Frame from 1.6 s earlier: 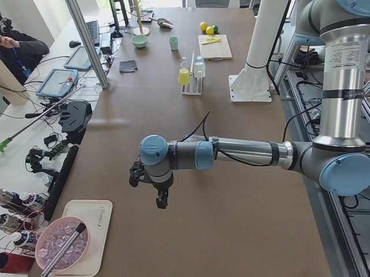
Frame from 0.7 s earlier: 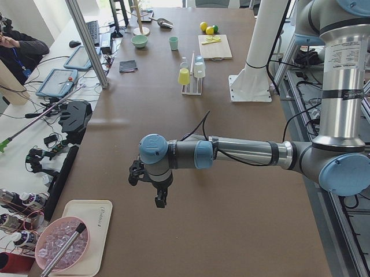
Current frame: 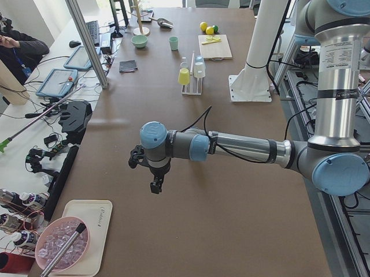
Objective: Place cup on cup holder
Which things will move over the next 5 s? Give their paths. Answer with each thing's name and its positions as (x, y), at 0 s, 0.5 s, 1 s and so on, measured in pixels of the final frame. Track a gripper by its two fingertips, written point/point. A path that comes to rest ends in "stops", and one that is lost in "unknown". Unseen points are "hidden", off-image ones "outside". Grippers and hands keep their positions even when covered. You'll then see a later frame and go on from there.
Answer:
robot's left gripper: (160, 191)/(167, 172) (154, 184)/(163, 166) (145, 171)/(156, 155) (142, 159)/(153, 145) (146, 150)/(158, 139) (156, 141)/(168, 132) (163, 139)/(177, 133) (174, 141)/(189, 137) (182, 144)/(197, 140) (185, 146)/(201, 142) (186, 150)/(202, 146)
robot's right gripper: outside outside outside outside outside outside outside (184, 6)/(181, 1) (176, 15)/(173, 10) (169, 25)/(165, 20) (164, 36)/(160, 30)

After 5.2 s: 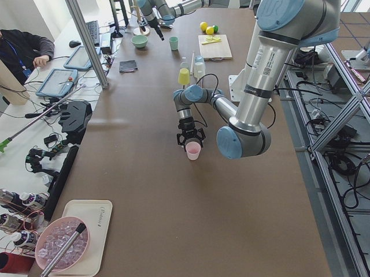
pink cup: (193, 151) (194, 151) (195, 153) (195, 155) (187, 152) (178, 148) (169, 140) (160, 132) (153, 126) (150, 123) (148, 121)
robot's left gripper: (187, 152)/(202, 149) (187, 158)/(203, 153) (188, 161)/(203, 157) (188, 162)/(203, 158) (185, 159)/(196, 156) (172, 156)/(185, 154) (158, 147)/(171, 146) (149, 136)/(162, 135) (143, 130)/(156, 131) (140, 125)/(153, 126) (137, 123)/(150, 125)
robot's right gripper: (164, 39)/(160, 33) (168, 42)/(163, 37) (169, 43)/(164, 39) (173, 42)/(167, 37) (174, 43)/(168, 38) (175, 42)/(168, 38) (176, 42)/(168, 38) (177, 42)/(169, 39) (178, 42)/(170, 40) stops

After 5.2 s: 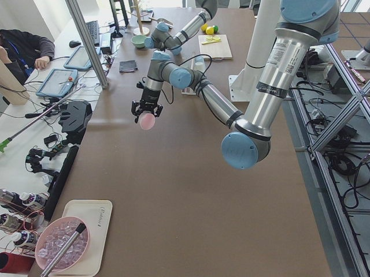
pink cup: (147, 121) (145, 117) (144, 113) (146, 107) (151, 97) (157, 84) (169, 76) (182, 69) (195, 62) (201, 62) (202, 62)
green cup: hidden hidden hidden hidden hidden (166, 34) (165, 35) (163, 36) (161, 38) (163, 42) (167, 45)
robot's left gripper: (137, 123)/(149, 124) (135, 119)/(147, 120) (132, 112)/(144, 114) (135, 105)/(146, 107) (144, 94)/(154, 94) (150, 82)/(161, 82) (170, 68)/(181, 67) (190, 59)/(201, 58) (192, 60)/(203, 59) (198, 58)/(208, 58) (198, 60)/(208, 60)
robot's right gripper: (180, 43)/(172, 41) (180, 42)/(173, 41) (180, 41)/(173, 40) (181, 38)/(174, 37) (177, 31)/(170, 30) (172, 33)/(164, 32) (167, 34)/(159, 34) (166, 32)/(158, 31) (165, 35)/(157, 34) (165, 42)/(157, 40) (172, 46)/(163, 44)

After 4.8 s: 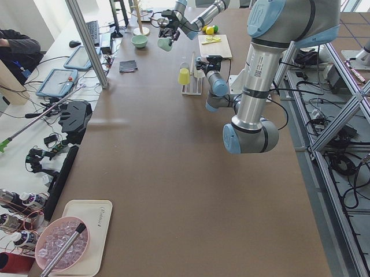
pink cup: (202, 62) (202, 62) (201, 62) (201, 63) (201, 63) (201, 63) (200, 69) (200, 75) stops
green cup: (165, 44) (171, 46) (176, 48) (184, 51) (187, 52) (189, 53) (189, 53) (189, 53) (189, 54) (188, 56) (188, 58)
robot's left gripper: (199, 59)/(209, 59) (197, 60)/(207, 60) (195, 61)/(205, 61) (194, 62)/(204, 62) (194, 62)/(204, 61) (194, 61)/(203, 61) (192, 63)/(205, 62) (192, 63)/(204, 62) (186, 59)/(199, 59) (175, 64)/(187, 64) (159, 81)/(172, 81)
robot's right gripper: (168, 44)/(160, 42) (175, 47)/(166, 45) (181, 49)/(171, 46) (188, 52)/(179, 49) (192, 55)/(183, 53) (193, 54)/(184, 52) (193, 54)/(183, 52) (192, 53)/(183, 51) (193, 52)/(184, 50) (196, 50)/(184, 48) (197, 47)/(185, 45)

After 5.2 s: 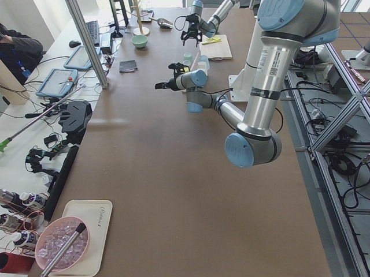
robot's left gripper: (155, 88)/(167, 88) (148, 107)/(160, 107) (146, 116)/(158, 117) (143, 122)/(155, 122) (145, 131)/(157, 127) (150, 145)/(159, 135) (157, 163)/(162, 147) (162, 188)/(162, 169) (167, 201)/(169, 181) (169, 205)/(175, 184) (169, 205)/(174, 184)
robot's right gripper: (195, 46)/(184, 44) (186, 37)/(176, 36) (179, 28)/(173, 25) (182, 20)/(180, 15) (187, 12)/(188, 8) (190, 7)/(192, 2) (189, 3)/outside (189, 1)/outside stops

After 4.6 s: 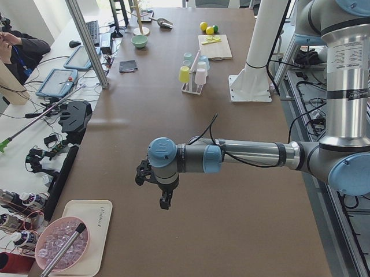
robot's left gripper: (168, 204)/(174, 183) (169, 205)/(174, 184) (166, 204)/(172, 183) (160, 206)/(168, 185) (161, 205)/(165, 184) stops

